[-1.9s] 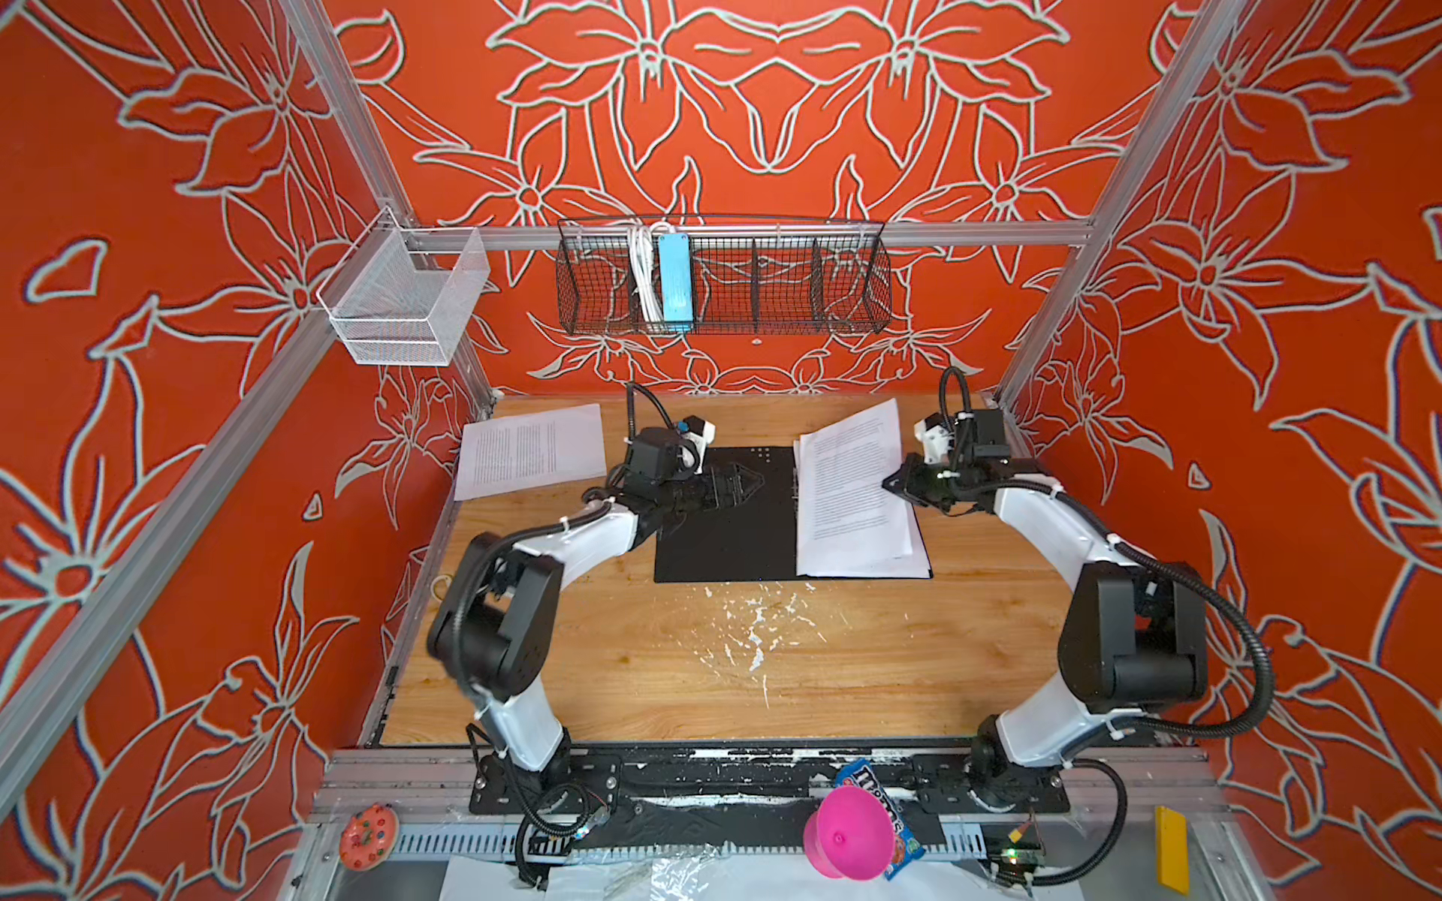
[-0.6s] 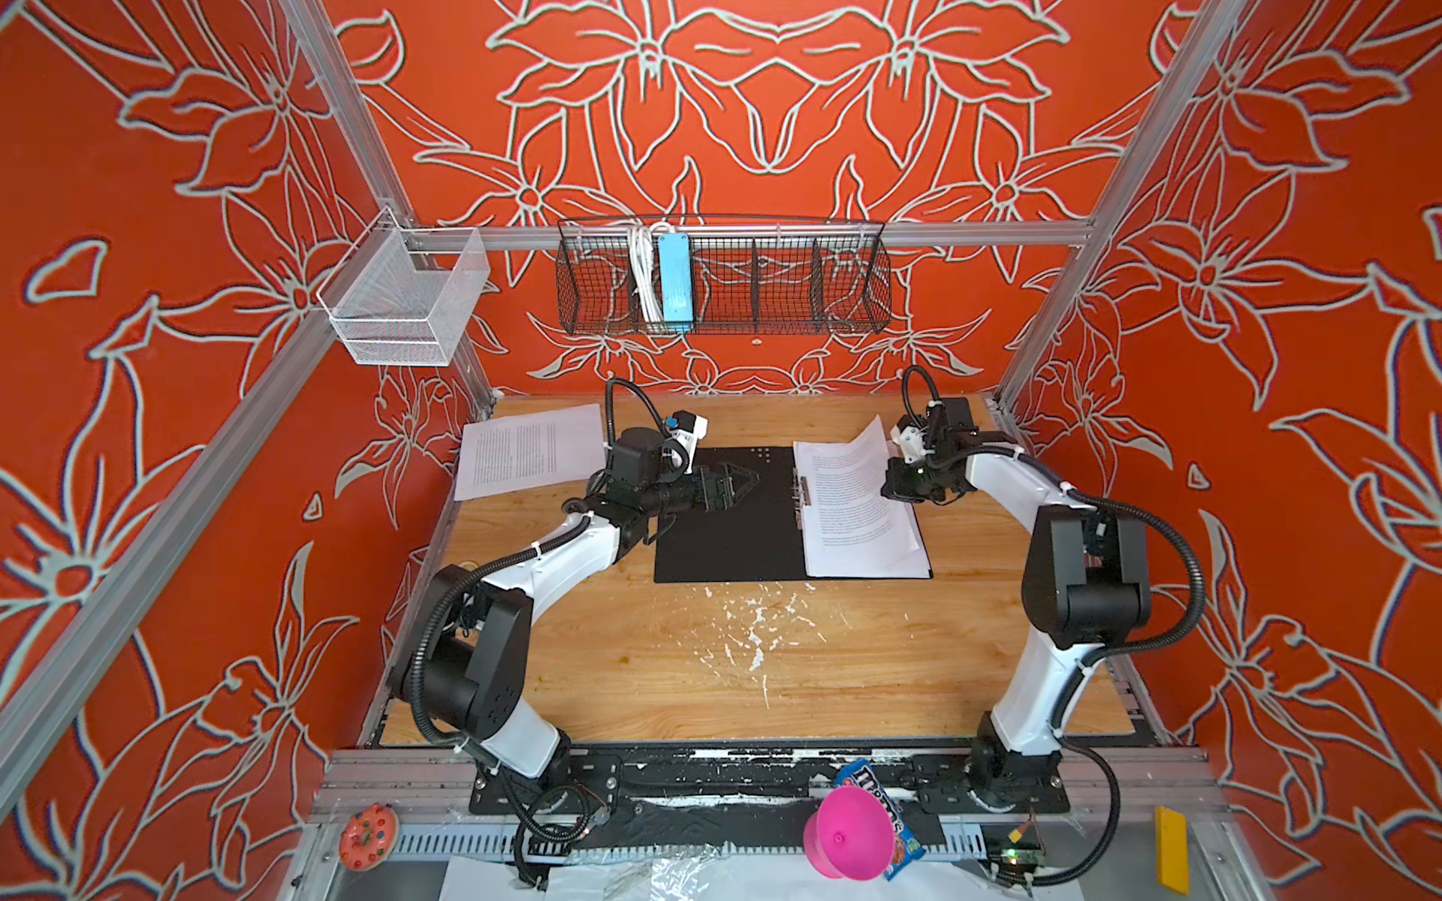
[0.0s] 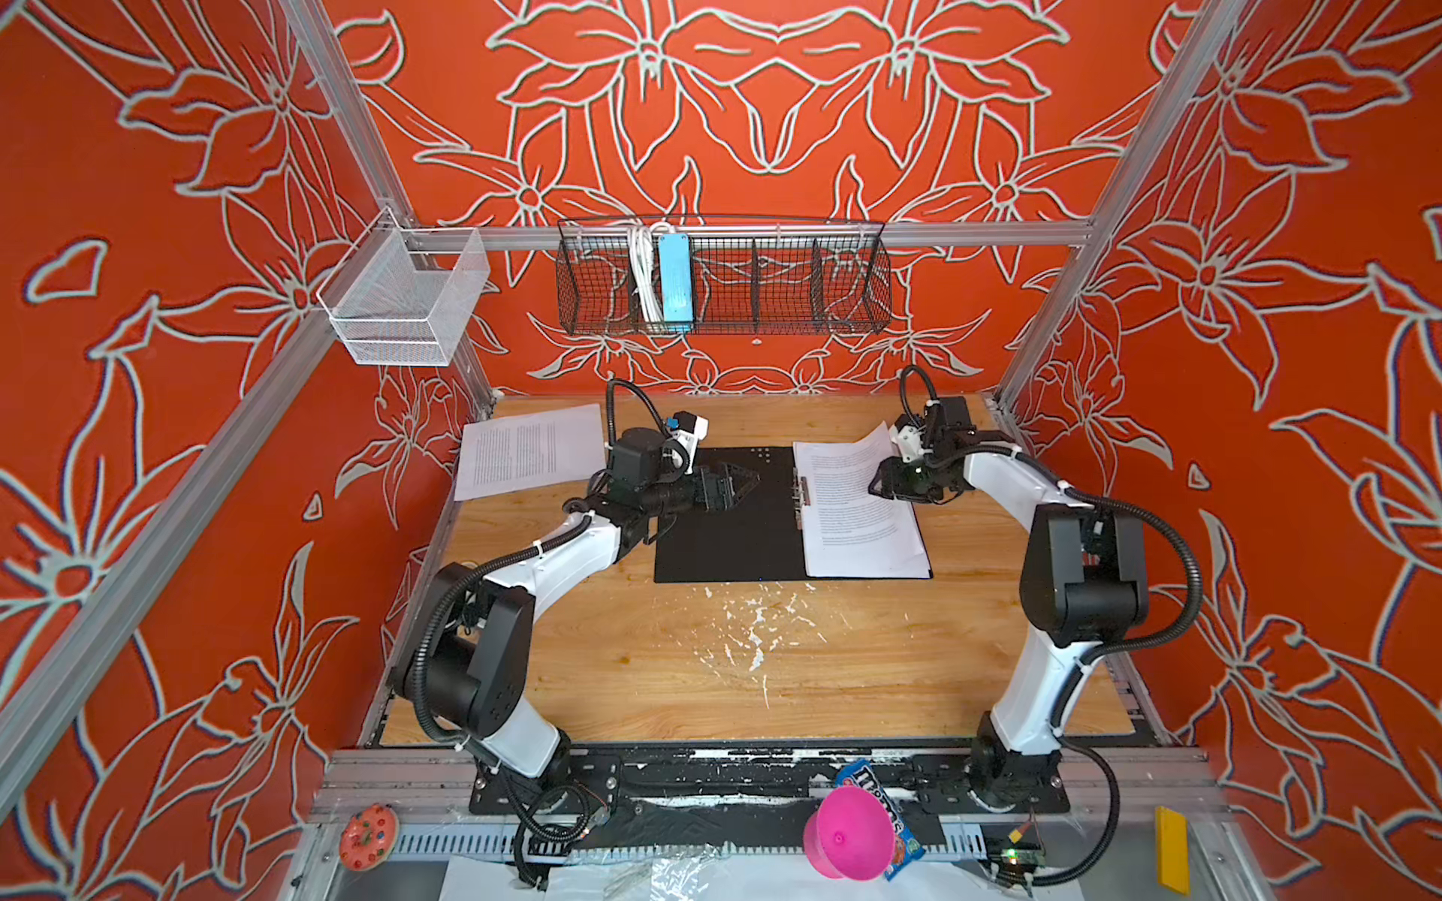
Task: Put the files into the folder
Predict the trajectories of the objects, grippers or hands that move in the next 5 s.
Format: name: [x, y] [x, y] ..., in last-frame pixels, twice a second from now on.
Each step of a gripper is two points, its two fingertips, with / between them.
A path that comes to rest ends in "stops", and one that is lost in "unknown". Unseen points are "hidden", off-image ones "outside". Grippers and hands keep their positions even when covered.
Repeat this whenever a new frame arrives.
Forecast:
printed white paper sheet: [530, 450] [530, 450] [530, 450] [530, 450] [530, 450] [530, 447] [537, 426] [538, 417] [533, 422] [528, 432] [527, 435]
robot's left gripper: [724, 478]/[757, 478] [707, 477]/[742, 472] [607, 508]/[645, 479] [554, 539]/[575, 494] [544, 505]/[556, 465] [545, 487]/[554, 449] [551, 456]/[554, 421] [557, 438]/[558, 411] [559, 430]/[560, 403] [546, 447]/[545, 427] [542, 453]/[541, 441]
robot's right gripper: [870, 488]/[891, 491] [890, 479]/[935, 488] [824, 521]/[870, 523] [789, 545]/[832, 538] [785, 544]/[828, 536] [784, 546]/[826, 538] [780, 552]/[822, 543] [777, 556]/[818, 548] stops

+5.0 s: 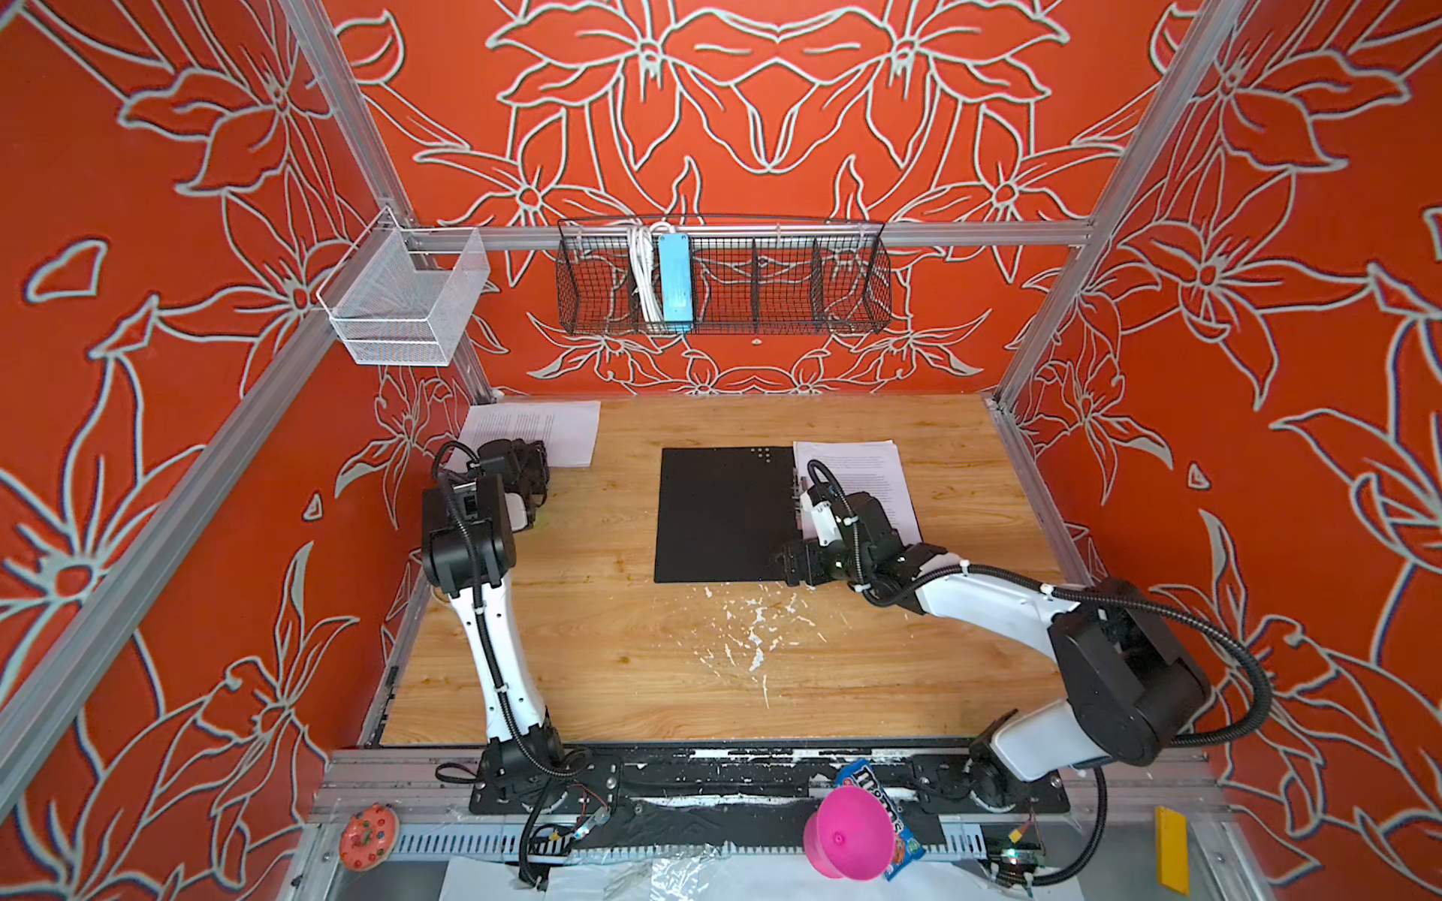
printed white paper sheet: [527, 435] [538, 437] [683, 452] [813, 491] [817, 507] [791, 516] [782, 513] [777, 511] [786, 503] [808, 483] [850, 501]
robot's left gripper: [542, 453]/[541, 442] [546, 439]/[546, 439] [652, 421]/[652, 421] [834, 459]/[834, 459] [784, 517]/[784, 517] [764, 529]/[764, 529] [748, 530]/[748, 530] [750, 533]/[750, 533] [751, 531]/[751, 531] [748, 528]/[753, 525] [723, 507]/[754, 503]
robot's right gripper: [771, 559]/[811, 550] [772, 559]/[812, 549] [798, 525]/[843, 521] [930, 493]/[976, 517] [899, 515]/[943, 533] [839, 514]/[877, 526] [816, 507]/[850, 517] [809, 508]/[829, 516] [808, 514]/[814, 517] [831, 502]/[831, 502] [910, 507]/[910, 507]

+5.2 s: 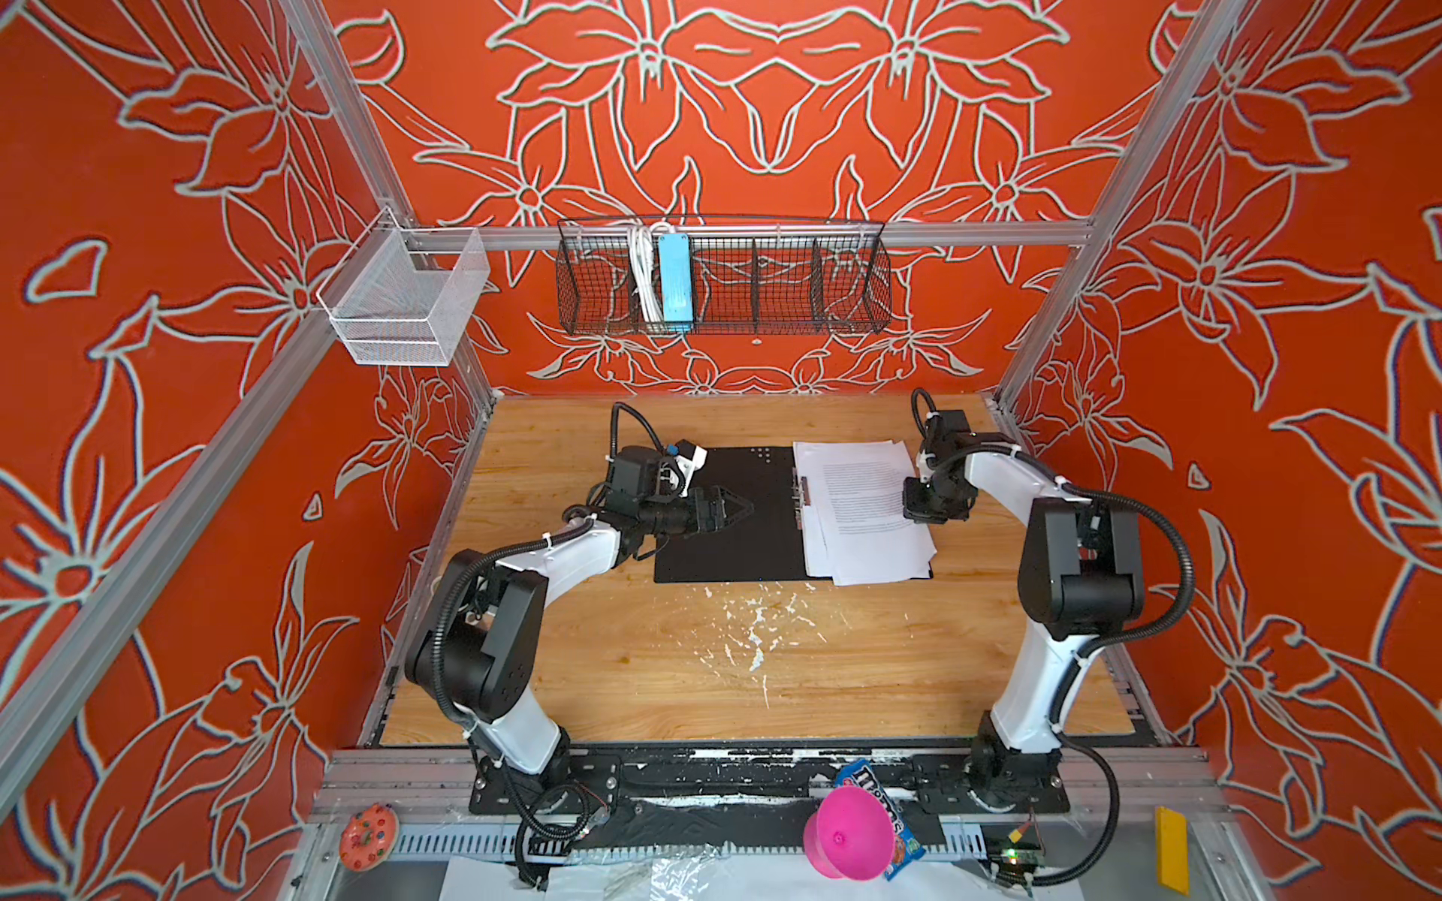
robot's left gripper: [723, 514]/[752, 509] [727, 516]/[755, 511] [729, 520]/[756, 514] [730, 522]/[756, 515] [731, 523]/[757, 516] [732, 519]/[758, 510] [744, 505]/[760, 488] [773, 488]/[791, 472] [783, 468]/[810, 454] [790, 467]/[817, 453] [800, 474]/[826, 459]
robot's right gripper: [916, 518]/[916, 518] [905, 511]/[905, 511] [894, 512]/[894, 512] [893, 512]/[894, 512] [886, 511]/[894, 513] [880, 507]/[906, 511] [897, 496]/[943, 504] [873, 534]/[915, 545] [863, 530]/[901, 542] [857, 527]/[893, 540] [852, 525]/[890, 538]

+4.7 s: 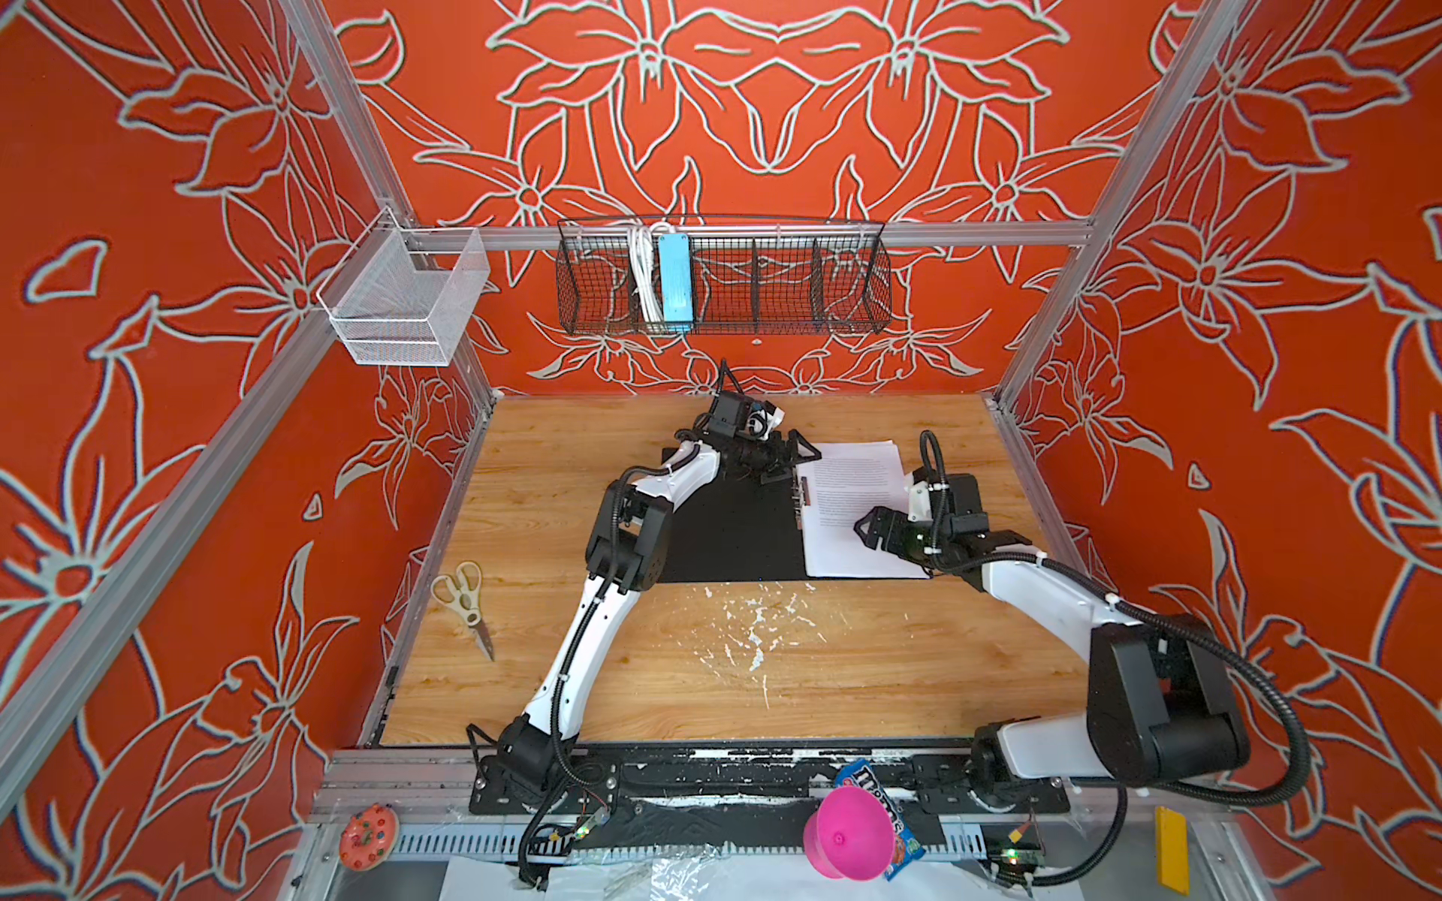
robot's left gripper: [795, 470]/[821, 456] [801, 475]/[826, 460] [799, 477]/[824, 463] [803, 472]/[827, 457] [814, 488]/[838, 474] [779, 460]/[813, 459] [726, 529]/[753, 512] [724, 538]/[752, 525] stops
robot's right gripper: [855, 526]/[892, 539] [850, 526]/[890, 540] [848, 523]/[887, 537] [847, 523]/[886, 536] [852, 523]/[890, 538] [866, 505]/[897, 527] [805, 504]/[822, 520] [789, 489]/[797, 497] stops

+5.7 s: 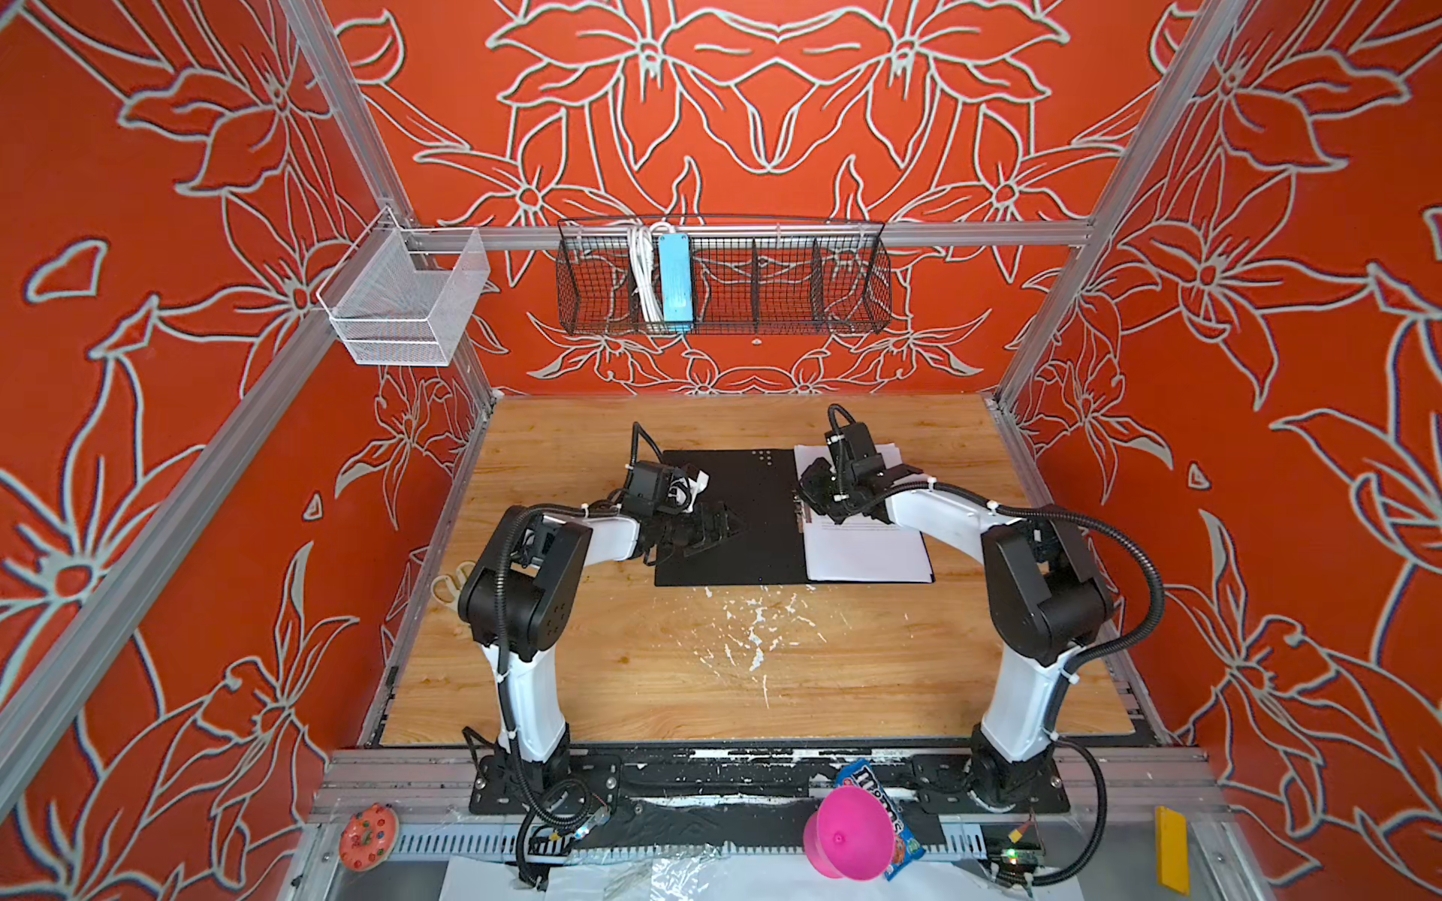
printed white paper sheet: [861, 514] [861, 514] [862, 516] [864, 523] [877, 541] [887, 552] [887, 545] [885, 539] [887, 543] stops
blue folder with black inside: [793, 516] [793, 516] [794, 518] [795, 523] [804, 538] [813, 545] stops
robot's right gripper: [799, 490]/[801, 493] [798, 492]/[801, 495] [799, 499]/[799, 499] [804, 521]/[804, 521] [819, 549]/[819, 549] [832, 560]/[832, 560] [831, 563]/[831, 563] [826, 552]/[826, 552] [823, 554]/[823, 554] stops

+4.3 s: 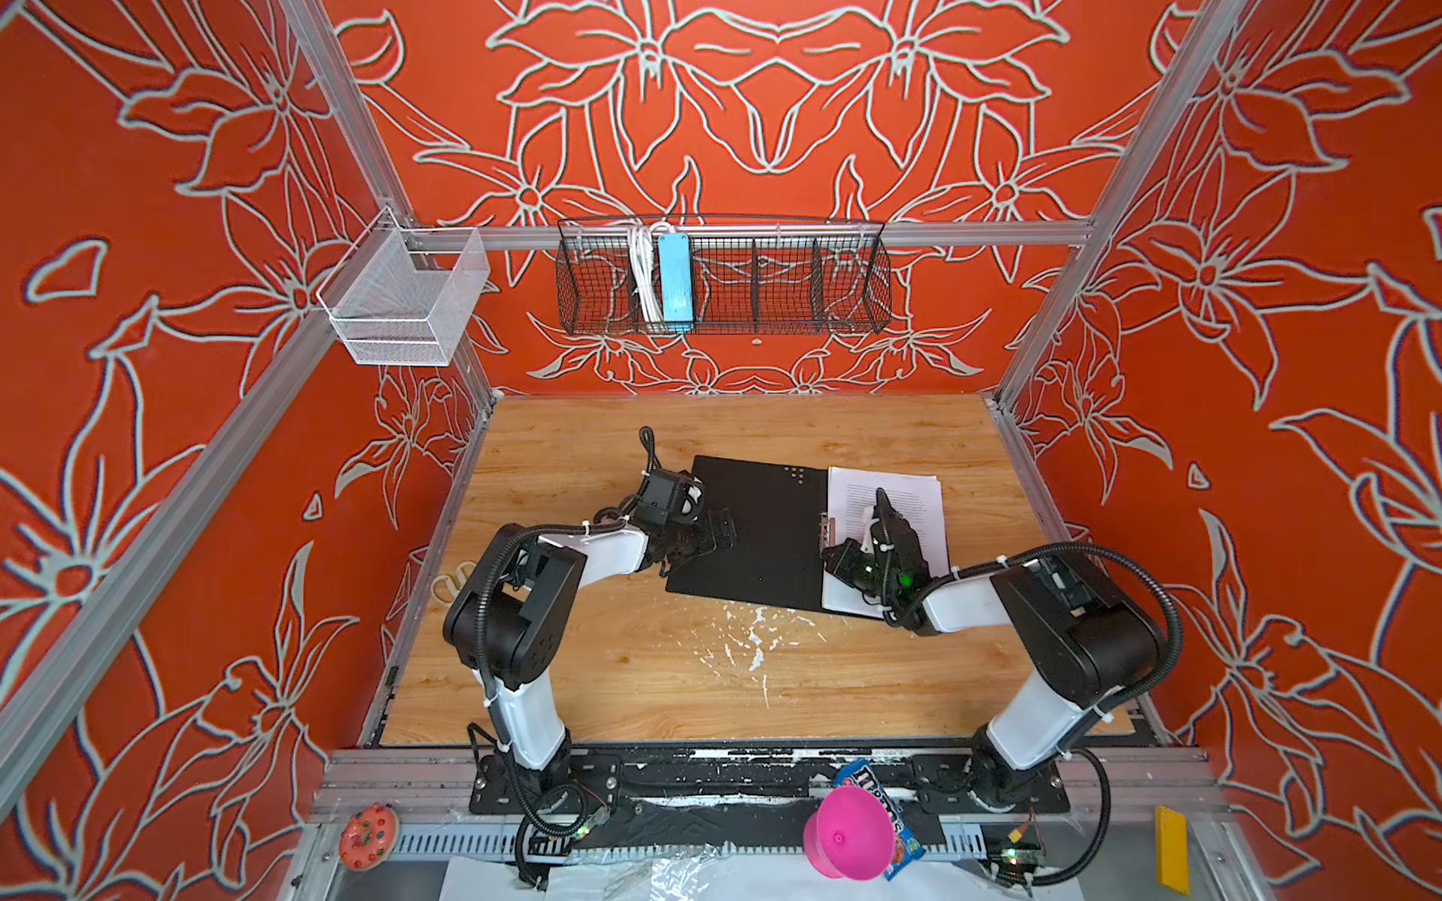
printed white paper sheet: [886, 543] [887, 552] [888, 554] [888, 554] [888, 554] [886, 551] [880, 545] [870, 538] [800, 536] hidden hidden
robot's left gripper: [704, 548]/[744, 537] [703, 548]/[743, 537] [703, 548]/[743, 536] [703, 551]/[745, 540] [662, 528]/[703, 514] [669, 530]/[709, 519] [685, 522]/[724, 509] [710, 472]/[744, 459] [804, 531]/[842, 525] [774, 519]/[819, 521] [554, 567]/[610, 553]
robot's right gripper: [822, 555]/[822, 555] [818, 562]/[820, 563] [815, 562]/[826, 568] [846, 531]/[879, 550] [925, 551]/[964, 585] [923, 554]/[955, 590] [919, 541]/[948, 573] [898, 542]/[930, 570] [876, 517]/[903, 549] [923, 500]/[955, 532] [934, 522]/[976, 545]

